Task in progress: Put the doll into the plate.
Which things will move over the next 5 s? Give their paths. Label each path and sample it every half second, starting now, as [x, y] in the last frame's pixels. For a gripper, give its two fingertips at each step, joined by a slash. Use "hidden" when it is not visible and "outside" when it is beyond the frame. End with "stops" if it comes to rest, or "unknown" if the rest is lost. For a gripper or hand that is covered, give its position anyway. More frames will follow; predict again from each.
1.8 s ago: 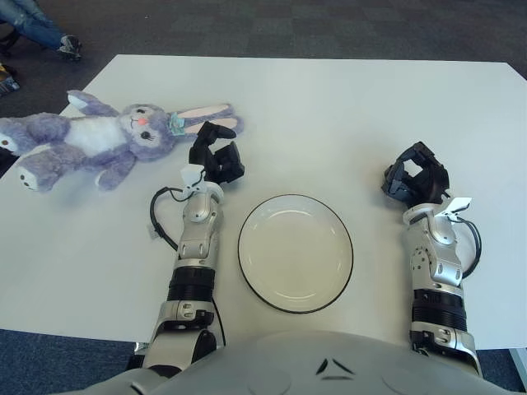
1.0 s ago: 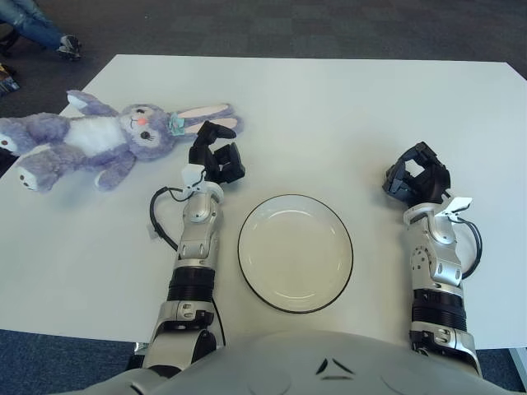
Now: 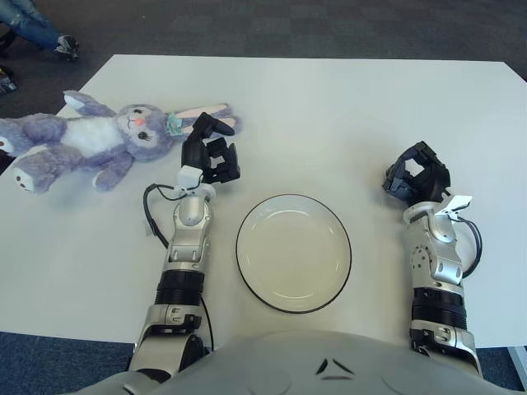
left gripper: [233, 143]/[234, 133] [229, 143]/[229, 132] [221, 140]/[218, 125] [212, 137]/[206, 120] [199, 134]/[188, 118] [180, 133]/[165, 118] [153, 133]/[128, 116] [128, 139]/[89, 111] [114, 156]/[54, 107] [101, 171]/[26, 105] [95, 179]/[25, 105]
right gripper: [393, 165]/[399, 162] [393, 165]/[399, 161] [394, 163]/[399, 160] [392, 161]/[398, 158] [387, 157]/[392, 154] [381, 151]/[386, 147] [373, 146]/[378, 142] [363, 142]/[367, 138] [355, 139]/[359, 136] [348, 137]/[352, 133] [345, 137]/[350, 133]

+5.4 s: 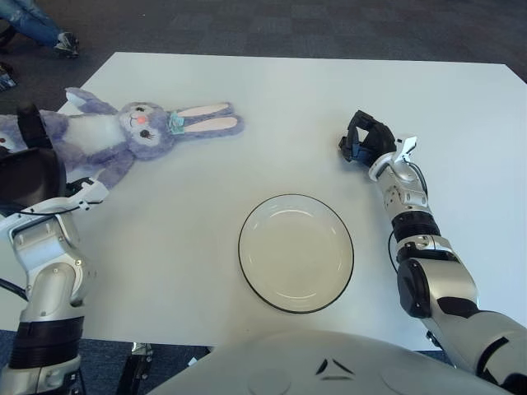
left gripper: [91, 179]/[28, 103] [99, 175]/[56, 100] [99, 174]/[63, 95] [98, 167]/[66, 90] [93, 163]/[69, 92] [86, 157]/[67, 95] [83, 154]/[65, 98] [80, 151]/[63, 102] [75, 151]/[60, 107] [71, 153]/[61, 113] [73, 152]/[65, 114]

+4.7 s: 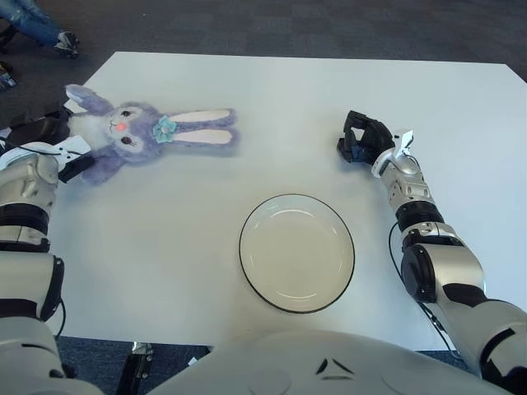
purple plush bunny doll: [104, 134] [106, 137] [104, 135] [120, 138] [136, 137] [149, 137] [161, 136] [179, 131] [204, 124] [220, 122] [235, 129]
left gripper: [72, 152]/[64, 114] [74, 151]/[66, 114] [74, 151]/[64, 112] [89, 151]/[80, 111] [106, 149]/[97, 109] [118, 146]/[111, 105] [129, 143]/[126, 101] [146, 138]/[143, 95] [165, 131]/[166, 85] [177, 126]/[181, 78] [188, 127]/[197, 77]

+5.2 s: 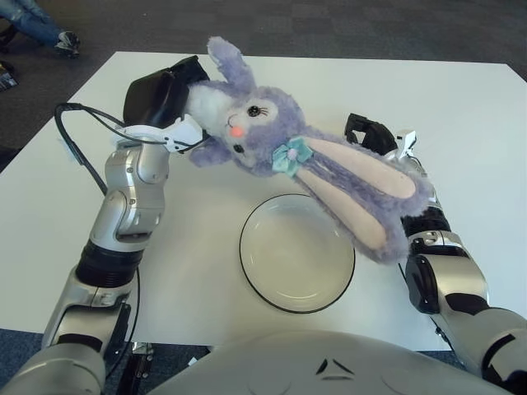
purple plush bunny doll: [243, 134] [257, 147] [275, 174] [290, 196] [300, 216] [304, 225] [304, 227] [304, 229] [304, 229] [307, 230] [311, 233]
left gripper: [194, 128]/[204, 77] [206, 138]/[217, 87] [223, 160]/[238, 105] [235, 179]/[251, 124] [243, 199]/[263, 145] [246, 207]/[268, 154] [247, 209]/[269, 157] [248, 211]/[270, 160] [249, 209]/[273, 159] [253, 208]/[279, 158] [258, 210]/[286, 160]

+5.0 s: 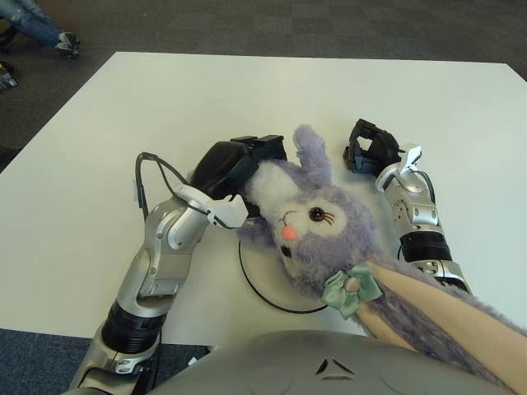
purple plush bunny doll: [311, 233] [316, 238] [321, 244] [329, 247] [337, 247] [333, 255] [330, 254] stops
left gripper: [258, 210]/[286, 160] [262, 212]/[292, 163] [267, 217]/[299, 169] [275, 223]/[305, 171] [291, 226]/[313, 167] [306, 220]/[323, 154] [301, 216]/[322, 148] [294, 207]/[315, 139] [271, 177]/[287, 118] [246, 130]/[250, 93] [218, 111]/[216, 85]

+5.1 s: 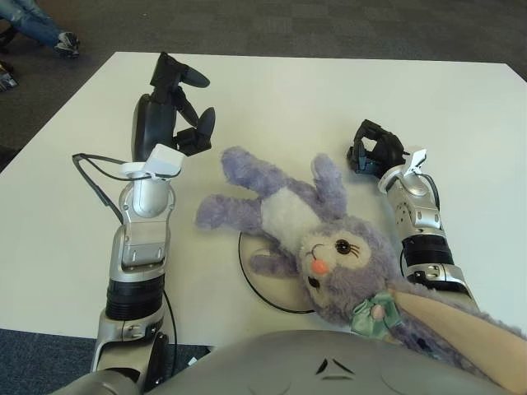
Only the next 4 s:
left gripper: [212, 108]/[209, 83] [212, 108]/[212, 89] [211, 108]/[214, 96] [210, 108]/[217, 102] [216, 114]/[223, 108] [223, 120]/[229, 115] [226, 123]/[231, 118] stops
right gripper: [352, 147]/[356, 142] [361, 151]/[366, 146] [371, 155]/[376, 150] [381, 159]/[386, 154] [386, 157]/[392, 153] [391, 156]/[398, 152] stops

